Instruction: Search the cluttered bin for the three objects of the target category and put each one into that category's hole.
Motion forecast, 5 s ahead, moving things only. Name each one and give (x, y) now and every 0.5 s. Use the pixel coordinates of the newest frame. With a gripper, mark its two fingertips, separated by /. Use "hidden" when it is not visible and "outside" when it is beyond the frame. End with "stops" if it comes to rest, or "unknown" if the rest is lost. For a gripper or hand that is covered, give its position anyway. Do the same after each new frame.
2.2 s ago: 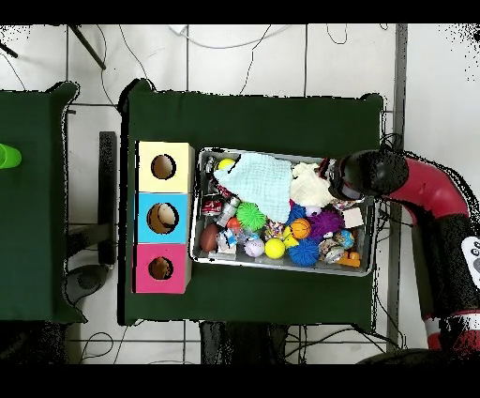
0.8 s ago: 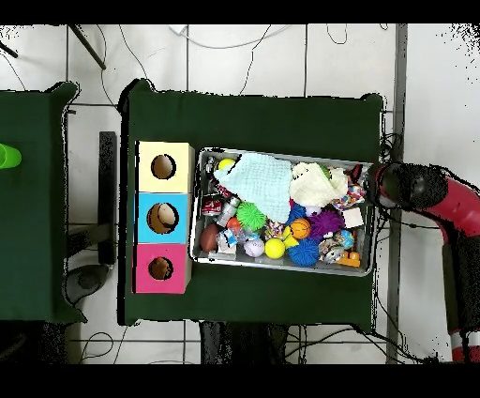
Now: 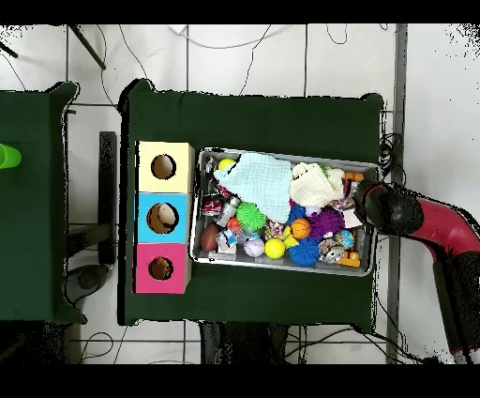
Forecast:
cream cloth: (316, 185) (311, 185) (311, 186) (317, 188) (317, 188) (314, 188) (301, 187) (288, 186) (285, 185) (283, 188) (282, 199)
multicoloured candy wrapper: (347, 197) (343, 196) (348, 194) (353, 197) (353, 197) (348, 196) (334, 191) hidden hidden (312, 185) (306, 207)
gripper: (347, 180)/(360, 182) (335, 186)/(349, 186) (334, 194)/(347, 195) (346, 200)/(346, 200) (346, 199)/(346, 199) (344, 197)/(344, 197) (323, 192)/(323, 192) (309, 184)/(309, 184) (309, 180)/(309, 180) (304, 187)/(304, 187) (294, 215)/(294, 215)

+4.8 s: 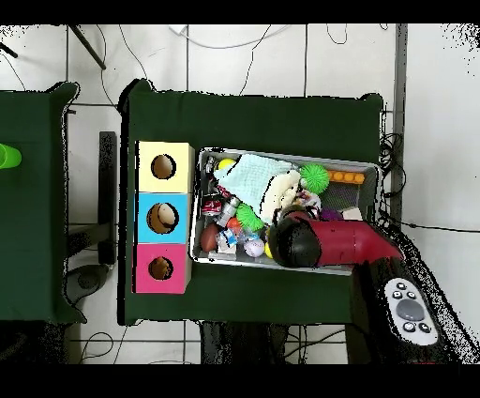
cream cloth: (281, 196) (283, 208) (285, 212) (284, 212) (283, 212) (287, 209) (294, 203) (303, 199) (308, 198) (312, 197) (317, 195)
multicoloured candy wrapper: (307, 202) (305, 219) (309, 226) (309, 227) (305, 226) (312, 219) (330, 203) (343, 197) (349, 195) (357, 194) (362, 194)
small soccer ball: (312, 207) (312, 207) (312, 207) (312, 207) (312, 207) (315, 203) (324, 199) (329, 192) (334, 190) (337, 189) (339, 190)
gripper: (296, 209)/(296, 209) (294, 228)/(294, 228) (303, 238)/(303, 238) (302, 239)/(302, 239) (299, 234)/(299, 234) (305, 224)/(305, 224) (322, 210)/(322, 210) (334, 200)/(334, 200) (342, 198)/(342, 198) (345, 197)/(345, 197) (354, 196)/(354, 196)

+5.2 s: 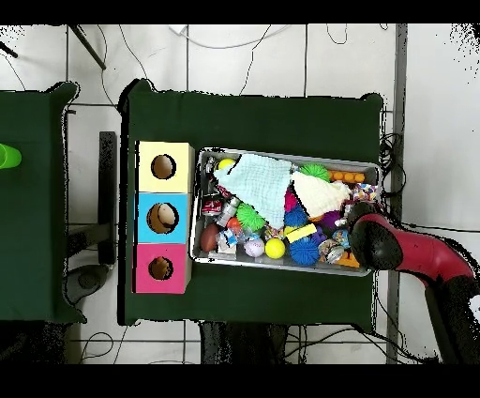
cream cloth: (319, 195) (317, 195) (315, 195) (312, 196) (308, 197) (307, 196) (307, 196) (308, 197) (308, 203) (306, 207) (307, 208)
multicoloured candy wrapper: (364, 194) (361, 192) (359, 192) (358, 192) (354, 191) (353, 191) (354, 191) (353, 195) (349, 202) stops
gripper: (354, 196)/(354, 196) (352, 196)/(352, 196) (347, 195)/(361, 195) (346, 194)/(361, 194) (341, 193)/(356, 192) (328, 190)/(344, 189) (328, 193)/(344, 193) (325, 203)/(340, 202) (310, 217)/(325, 215) (307, 226)/(321, 224) (310, 227)/(325, 225)

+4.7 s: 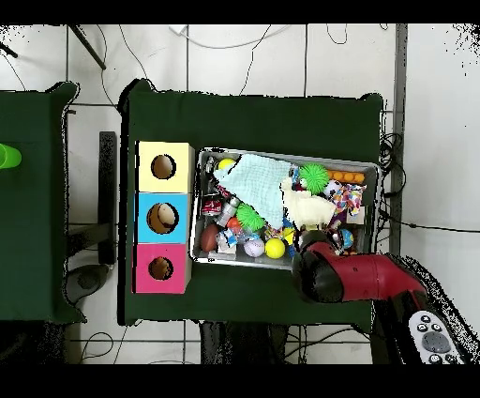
cream cloth: (307, 207) (307, 209) (304, 210) (305, 210) (309, 209) (306, 205) (294, 195) hidden hidden hidden (307, 167)
gripper: (310, 226)/(324, 224) (310, 228)/(325, 226) (316, 229)/(316, 229) (317, 231)/(317, 231) (329, 226)/(329, 226) (322, 223)/(322, 223) (308, 205)/(308, 205) (297, 196)/(297, 196) (301, 192)/(301, 192) (309, 189)/(309, 189) (335, 174)/(335, 174)

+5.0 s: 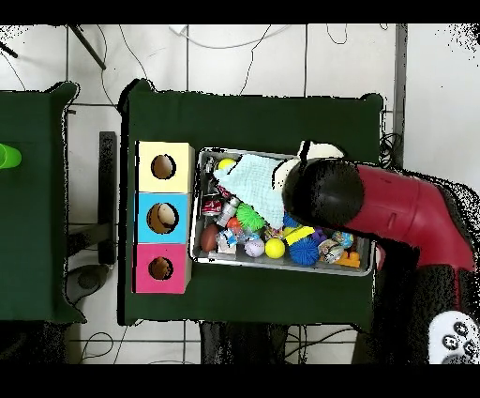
cream cloth: (307, 167) (333, 169) (328, 183) (326, 185) (325, 185) (323, 185) (323, 184) (325, 185) stops
gripper: (327, 176)/(327, 176) (357, 176)/(357, 176) (353, 195)/(353, 195) (337, 198)/(337, 198) (330, 194)/(330, 194) (321, 201)/(321, 201) (308, 197)/(322, 198) (310, 196)/(324, 197) (317, 193)/(332, 194) (329, 192)/(346, 193) (319, 204)/(336, 205)

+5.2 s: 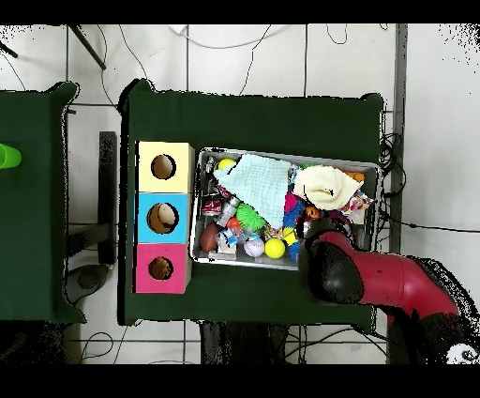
gripper: (312, 211)/(329, 211) (304, 219)/(320, 219) (300, 223)/(316, 223) (296, 229)/(311, 229) (289, 233)/(303, 233) (296, 236)/(310, 236) (319, 232)/(333, 233) (308, 231)/(323, 231) (287, 232)/(301, 230) (293, 250)/(308, 249) (293, 260)/(307, 259)

